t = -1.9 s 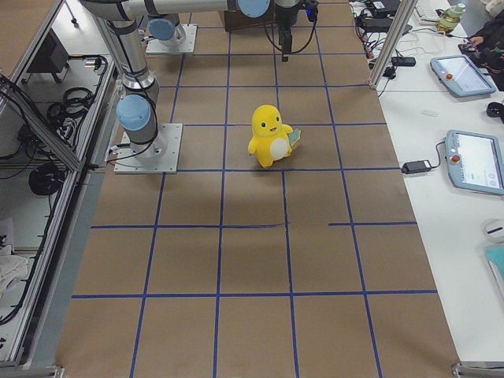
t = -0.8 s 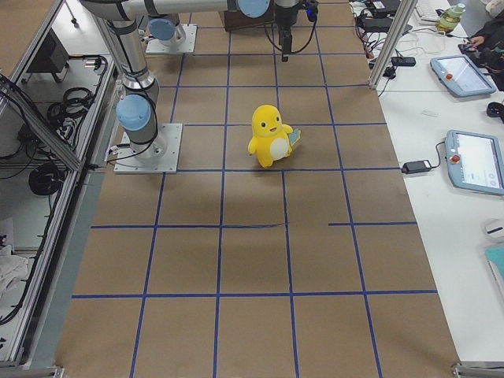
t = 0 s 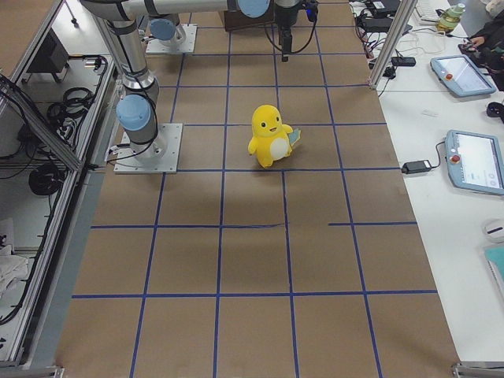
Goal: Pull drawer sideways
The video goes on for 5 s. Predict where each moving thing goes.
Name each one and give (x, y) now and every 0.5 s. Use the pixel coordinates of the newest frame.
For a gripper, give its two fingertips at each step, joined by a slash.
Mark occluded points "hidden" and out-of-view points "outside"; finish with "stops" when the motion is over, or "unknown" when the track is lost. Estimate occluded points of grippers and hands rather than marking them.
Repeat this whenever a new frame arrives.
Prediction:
robot's left gripper: outside outside outside/(273, 5) outside/(274, 10) outside/(273, 10) outside/(270, 8) outside/(268, 8) outside/(268, 6) stops

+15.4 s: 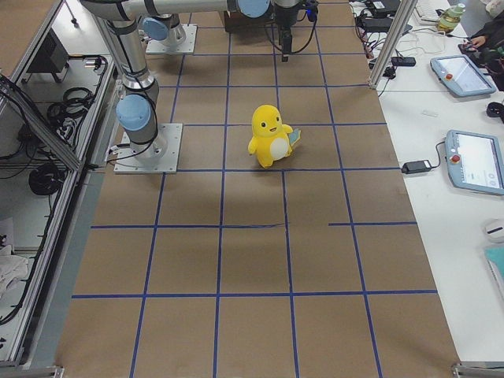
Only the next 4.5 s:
robot's left gripper: (264, 3)/(265, 6) (266, 5)/(266, 8) (266, 6)/(266, 10) (267, 8)/(268, 12) (268, 9)/(269, 14) outside/(274, 15) outside/(281, 4) outside outside outside

